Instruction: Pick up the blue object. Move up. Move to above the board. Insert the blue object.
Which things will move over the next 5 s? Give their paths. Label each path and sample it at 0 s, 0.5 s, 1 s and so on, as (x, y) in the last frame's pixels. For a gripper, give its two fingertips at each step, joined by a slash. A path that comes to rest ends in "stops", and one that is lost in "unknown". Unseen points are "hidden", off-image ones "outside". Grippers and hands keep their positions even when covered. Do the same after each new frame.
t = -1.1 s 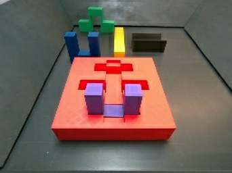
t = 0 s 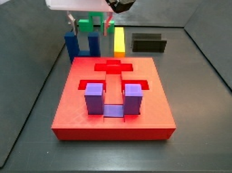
blue U-shaped block: (83, 47) (83, 47) (83, 47) (83, 47) (83, 47) (84, 47) (84, 48) (83, 48) (80, 31) (76, 11) hidden
gripper: (104, 35)/(77, 34) (104, 35)/(77, 35) (111, 33)/(84, 34) (109, 39)/(83, 38) (109, 44)/(84, 44) (102, 44)/(90, 44) (101, 44)/(89, 44) (99, 45)/(87, 45) (100, 42)/(89, 42) (98, 10)/(84, 10) outside

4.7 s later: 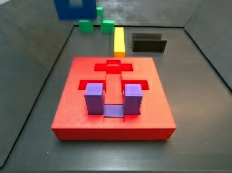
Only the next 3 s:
blue U-shaped block: (75, 2) hidden (100, 0) (110, 10) (116, 25) (115, 38) (113, 52)
gripper: outside outside outside outside (148, 24)/(131, 24) (144, 39)/(128, 38) (136, 45)/(121, 45)

